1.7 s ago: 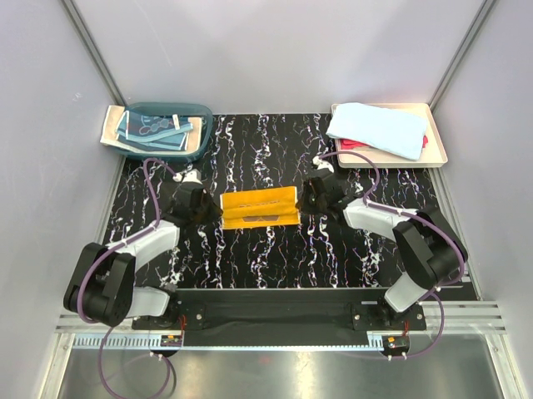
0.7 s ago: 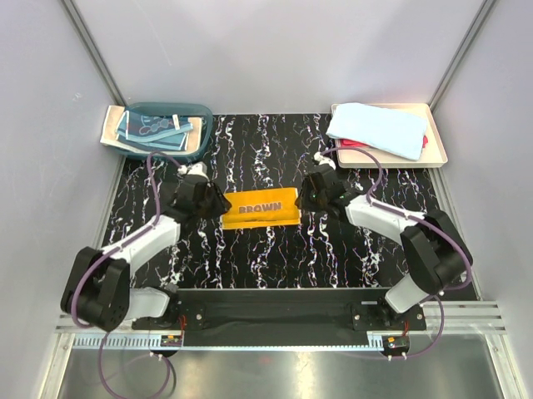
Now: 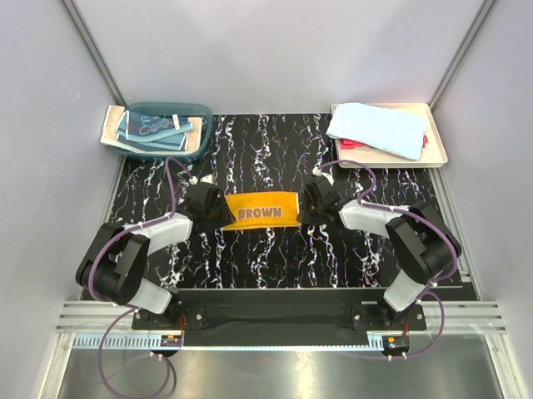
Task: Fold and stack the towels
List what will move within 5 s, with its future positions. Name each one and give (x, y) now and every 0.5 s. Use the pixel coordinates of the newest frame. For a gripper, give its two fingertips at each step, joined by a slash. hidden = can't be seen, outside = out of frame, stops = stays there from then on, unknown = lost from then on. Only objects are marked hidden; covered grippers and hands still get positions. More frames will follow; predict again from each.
yellow BROWN towel: (261, 210) (261, 210) (263, 210) (266, 208) (270, 207) (299, 158) (313, 130) (320, 114) (327, 99) (345, 102) (361, 113)
robot's left gripper: (228, 221)/(234, 218) (228, 219)/(234, 217) (228, 218)/(234, 216) (228, 218)/(234, 216) (229, 195)/(235, 193) (216, 185)/(225, 184) (212, 198)/(221, 198) (215, 200)/(223, 200) (216, 200)/(225, 200) stops
robot's right gripper: (298, 218)/(305, 219) (287, 198)/(303, 199) (289, 209)/(303, 210) (285, 212)/(294, 212) (301, 208)/(301, 208) (319, 133)/(319, 133) (332, 117)/(332, 117) (337, 90)/(337, 90) (340, 78)/(340, 78) (363, 83)/(363, 83) (389, 110)/(389, 110)

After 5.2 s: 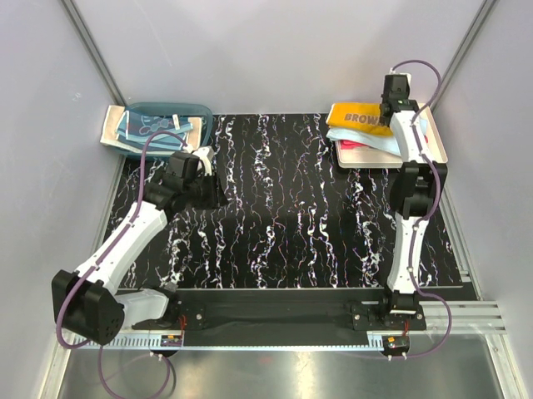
blue tiger HELLO towel: (153, 131) (153, 131) (153, 131) (153, 131) (153, 131) (153, 131) (153, 131) (153, 130) (155, 130) (207, 125) (237, 174)
robot's left gripper: (220, 202)/(228, 202) (220, 202)/(228, 202) (217, 199)/(226, 198) (181, 129)/(195, 117) (169, 144)/(181, 127) (170, 130)/(173, 124) (160, 136)/(164, 124) (158, 130)/(158, 128) (170, 108)/(170, 108) (226, 76)/(226, 76) (259, 100)/(259, 100)
robot's right gripper: (391, 122)/(395, 122) (387, 124)/(411, 132) (359, 115)/(382, 126) (297, 169)/(320, 175) (293, 189)/(316, 194) (291, 189)/(313, 193) (290, 191)/(312, 195) (288, 194)/(310, 198) (288, 194)/(310, 199) (290, 190)/(312, 194) (295, 177)/(318, 182)

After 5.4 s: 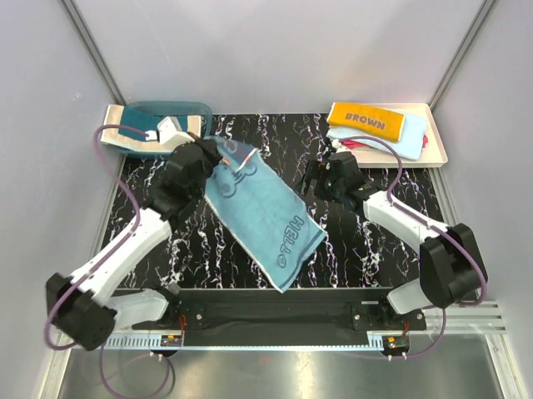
blue tiger HELLO towel: (260, 211) (258, 231) stops
robot's left gripper: (214, 140)/(214, 140) (223, 173)/(223, 173) (226, 194)/(235, 184) (203, 189)/(213, 176) (201, 185)/(210, 172) (205, 183)/(213, 172) (208, 184)/(215, 173) (208, 184)/(215, 174) (207, 182)/(213, 173) (211, 179)/(214, 174) (212, 184)/(214, 180)
robot's right gripper: (297, 188)/(320, 193) (290, 202)/(313, 206) (269, 195)/(288, 196) (247, 211)/(256, 209) (242, 217)/(254, 212) (242, 220)/(253, 215) (244, 218)/(253, 213) (248, 214)/(250, 213) stops

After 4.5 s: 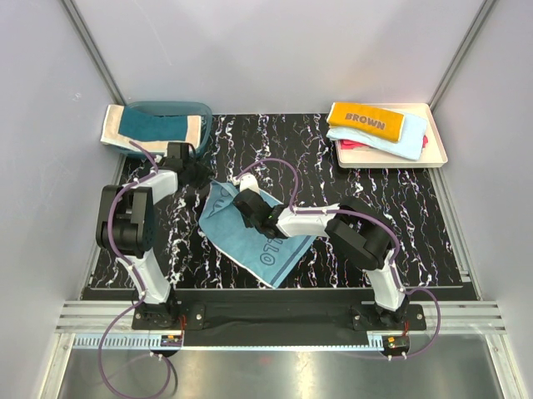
blue tiger HELLO towel: (257, 234) (257, 234) (257, 230) (259, 221) (264, 201) (262, 194) (262, 184) (264, 177) (265, 185) (265, 196) (264, 200)
robot's left gripper: (210, 179)/(214, 174) (211, 185)/(214, 179) (212, 180)/(212, 180) (214, 166)/(214, 166) (207, 147)/(207, 147) (205, 148)/(205, 148) (219, 110)/(219, 110) (231, 108)/(231, 108) (235, 124)/(235, 124) (238, 155)/(238, 155) (234, 184)/(234, 184)
robot's right gripper: (249, 213)/(249, 213) (249, 213)/(250, 213) (256, 208)/(256, 208) (269, 167)/(269, 167) (295, 142)/(295, 142) (302, 143)/(302, 143) (306, 115)/(306, 115) (297, 110)/(297, 110) (296, 131)/(296, 131) (302, 158)/(302, 158) (299, 187)/(299, 187)

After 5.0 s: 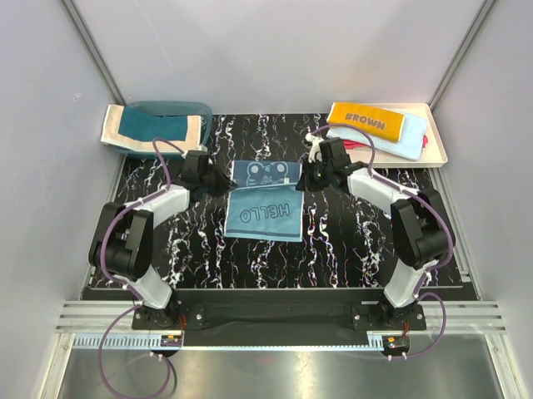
robot's left gripper: (235, 185)/(235, 185) (225, 202)/(227, 201) (223, 208)/(230, 202) (219, 208)/(226, 202) (218, 207)/(222, 203) (219, 206)/(220, 205) (220, 203)/(220, 203) (221, 193)/(222, 192) (224, 206)/(224, 206) (224, 208)/(224, 208) (223, 217)/(223, 217)
robot's right gripper: (299, 188)/(299, 188) (304, 201)/(314, 202) (290, 214)/(298, 216) (288, 214)/(295, 217) (286, 215)/(293, 217) (290, 214)/(291, 215) (291, 213)/(291, 213) (294, 204)/(294, 204) (302, 216)/(302, 216) (303, 219)/(303, 219) (303, 224)/(303, 224)

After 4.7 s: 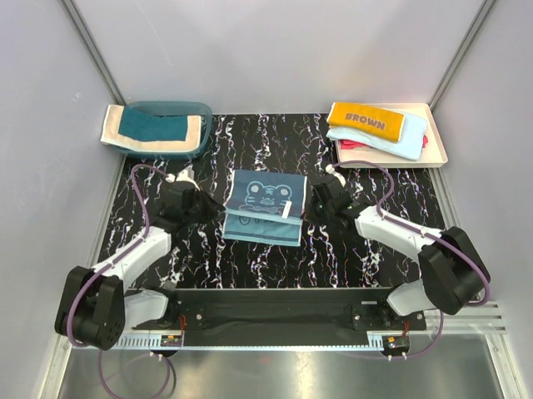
robot's left gripper: (223, 208)/(223, 207) (224, 223)/(224, 223) (223, 224)/(224, 223) (221, 221)/(221, 221) (222, 231)/(222, 231) (220, 223)/(220, 223) (216, 236)/(223, 233) (216, 183)/(229, 178) (218, 182)/(230, 177) (222, 180)/(234, 176) (226, 178)/(237, 175)
robot's right gripper: (303, 217)/(303, 217) (302, 229)/(302, 229) (302, 229)/(302, 229) (302, 229)/(302, 229) (300, 238)/(300, 238) (302, 230)/(302, 230) (301, 242)/(304, 243) (305, 186)/(312, 189) stops

